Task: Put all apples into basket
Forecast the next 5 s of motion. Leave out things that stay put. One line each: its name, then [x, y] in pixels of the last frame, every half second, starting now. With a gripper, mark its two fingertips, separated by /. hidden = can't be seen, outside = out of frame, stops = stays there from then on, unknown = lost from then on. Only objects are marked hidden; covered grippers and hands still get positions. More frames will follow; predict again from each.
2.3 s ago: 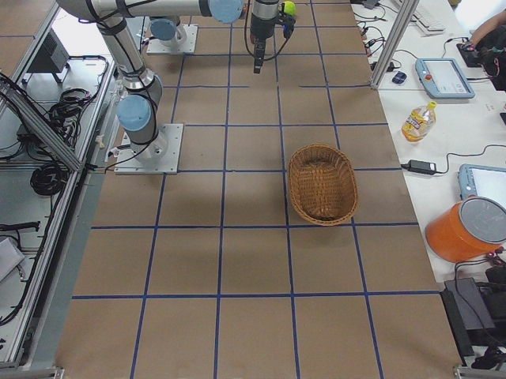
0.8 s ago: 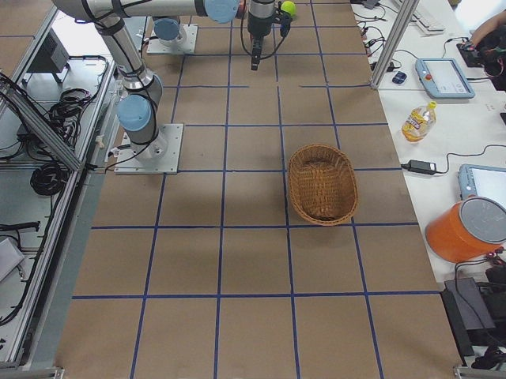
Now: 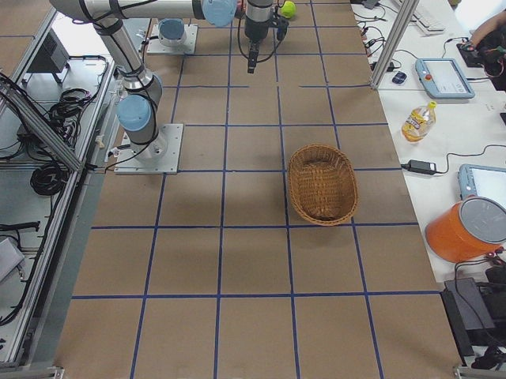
red-yellow apple: hidden hidden hidden hidden [269, 45] [273, 66] [274, 79] [274, 84] stops
robot's left gripper: [259, 16]/[258, 23] [259, 24]/[259, 32] [258, 31]/[258, 38] [261, 31]/[260, 39] [271, 43]/[272, 49] [276, 66]/[276, 72] [274, 73]/[274, 82] [280, 56]/[280, 64] [269, 8]/[268, 17] outside outside
robot's right gripper: [253, 57]/[251, 73] [252, 57]/[250, 73] [252, 57]/[250, 73] [252, 57]/[250, 73] [253, 57]/[251, 73] [254, 58]/[252, 74] [258, 66]/[256, 82] [259, 76]/[257, 92] [270, 77]/[266, 92] [276, 67]/[272, 81] [276, 67]/[273, 80]

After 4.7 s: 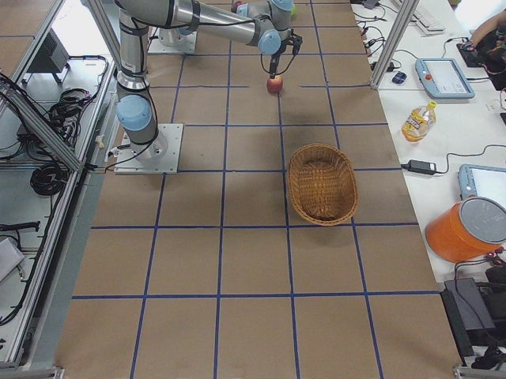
red-yellow apple: [274, 84] [274, 84] [274, 84] [274, 84] [284, 91] [298, 101] [308, 125] [314, 161] [318, 181] [320, 185] [321, 185]
dark red apple: [238, 8] [238, 8] [238, 8] [238, 8] [243, 6] [251, 2] [260, 16] [270, 44] [277, 65] [290, 79] [304, 88]
robot's left gripper: outside outside/[245, 0] outside/[243, 5] [238, 3]/[244, 8] outside/[246, 3] outside [264, 9]/[267, 15] [271, 38]/[275, 44] [279, 60]/[285, 66] [281, 63]/[289, 71] [286, 33]/[291, 41]
robot's right gripper: [276, 66]/[272, 79] [276, 69]/[273, 82] [277, 74]/[274, 87] [276, 79]/[273, 91] [279, 74]/[276, 85] [299, 86]/[295, 98] [310, 125]/[311, 140] [314, 156]/[315, 171] [320, 177]/[322, 193] [320, 174]/[322, 193] [311, 142]/[313, 161]

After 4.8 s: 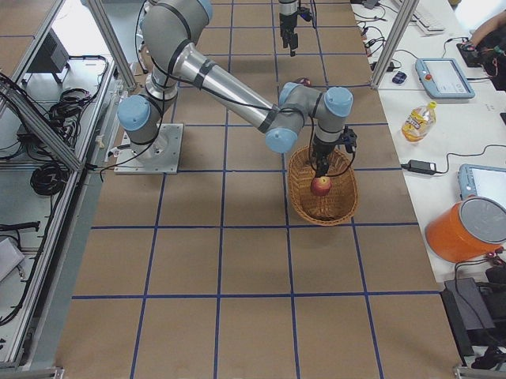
dark red apple: [302, 86] [306, 90] [309, 90] [310, 90] [311, 90] [311, 90] [311, 90] [312, 95] [319, 120] [327, 146] [332, 171]
green apple: hidden [288, 9] [288, 9] [288, 9] [288, 9] [288, 9] [290, 8] [293, 10] [289, 32] [285, 53] [282, 73]
robot's left gripper: [286, 48]/[293, 56] [282, 12]/[285, 20] outside outside outside/[284, 3] [288, 3]/[282, 10] [289, 5]/[283, 12] [293, 3]/[288, 9] [286, 19]/[284, 25] [283, 51]/[286, 59] [278, 70]/[282, 78]
robot's right gripper: [315, 159]/[318, 178] [310, 114]/[308, 132] [309, 88]/[305, 103] [308, 76]/[306, 91] [307, 74]/[307, 88] [308, 78]/[308, 92] [310, 82]/[310, 96] [309, 85]/[309, 99] [316, 85]/[316, 99] [334, 110]/[330, 126] [332, 164]/[330, 183]

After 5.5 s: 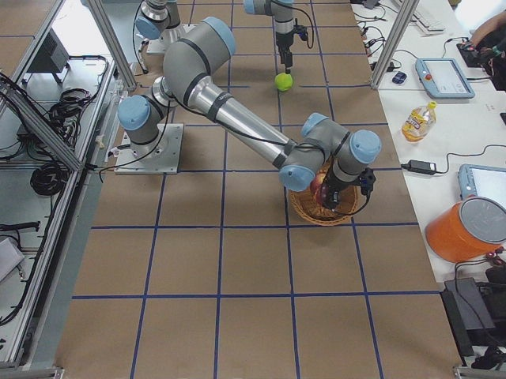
dark red apple: [326, 197] [324, 203] [321, 207] [319, 209] stops
robot's left gripper: [286, 60]/[290, 69] [287, 10]/[288, 20] outside outside outside stops
robot's right gripper: [327, 187]/[325, 208] [328, 186]/[326, 208] [332, 158]/[331, 180] [326, 104]/[324, 122] [315, 81]/[309, 94] [307, 66]/[297, 78] [303, 72]/[291, 82] [298, 75]/[286, 84] [294, 75]/[282, 84] [289, 79]/[278, 87] [294, 75]/[284, 84]

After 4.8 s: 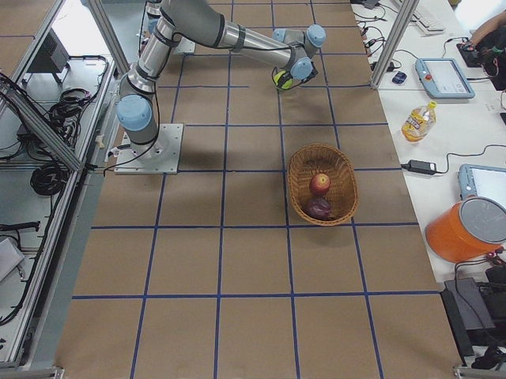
green apple: [283, 80] [294, 98] [305, 117] [315, 136] [320, 155] [321, 158] [323, 159] stops
robot's right gripper: [291, 78]/[281, 86] [301, 73]/[291, 83] [316, 92]/[308, 106] [320, 130]/[317, 145] [326, 149]/[324, 164] [324, 144]/[321, 161] [310, 112]/[306, 129] [283, 75]/[278, 91] [266, 59]/[264, 74] [262, 55]/[262, 70] [263, 51]/[264, 68]

